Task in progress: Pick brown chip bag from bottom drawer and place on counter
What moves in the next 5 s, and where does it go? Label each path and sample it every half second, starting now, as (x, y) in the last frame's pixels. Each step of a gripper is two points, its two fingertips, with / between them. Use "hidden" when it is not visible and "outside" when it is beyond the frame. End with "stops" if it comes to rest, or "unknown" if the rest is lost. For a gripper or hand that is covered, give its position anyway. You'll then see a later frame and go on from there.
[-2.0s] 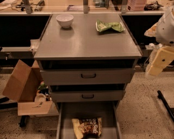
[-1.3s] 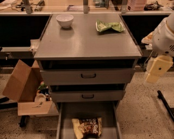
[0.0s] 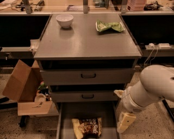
brown chip bag: (87, 128) (87, 128) (87, 128) (87, 128) (87, 128) (87, 128) (87, 128) (87, 128) (87, 128) (87, 127) (91, 124)
white robot gripper with yellow fingers: (114, 91)/(120, 131) (109, 97)/(114, 134) (104, 103)/(109, 137) (98, 109)/(100, 138) (92, 115)/(93, 138) (92, 115)/(93, 138) (91, 115)/(92, 138) (89, 116)/(89, 136) (87, 117)/(87, 134) (86, 123)/(86, 130) (88, 121)/(89, 125)

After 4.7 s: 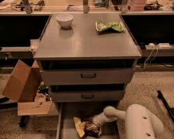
brown chip bag: (88, 127) (92, 122) (92, 120) (89, 119) (87, 118) (83, 115) (83, 107) (87, 93) (90, 86) (91, 78) (95, 59)
white robot gripper with yellow fingers: (86, 125)/(86, 129) (90, 119)/(90, 123) (90, 116)/(90, 120) (88, 115)/(89, 118) (86, 113)/(87, 116) (82, 110)/(84, 113) (83, 101)/(84, 105) (86, 88)/(88, 92) (88, 81)/(90, 85) (90, 74)/(91, 78) (93, 55)/(95, 59)

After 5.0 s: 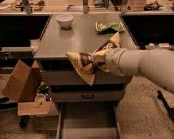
brown chip bag: (95, 59) (97, 50) (99, 43) (99, 35) (98, 24) (98, 22) (102, 25) (105, 28) (109, 28) (111, 29) (114, 29)
white robot gripper with yellow fingers: (93, 55)/(95, 59) (94, 46)/(96, 50) (95, 39)/(97, 42) (96, 31)/(98, 35) (95, 20)/(98, 24) (96, 18)/(98, 22) (99, 21)/(101, 25) (102, 23)/(105, 27) (106, 23)/(108, 27) (107, 19)/(112, 30) (103, 9)/(116, 40)

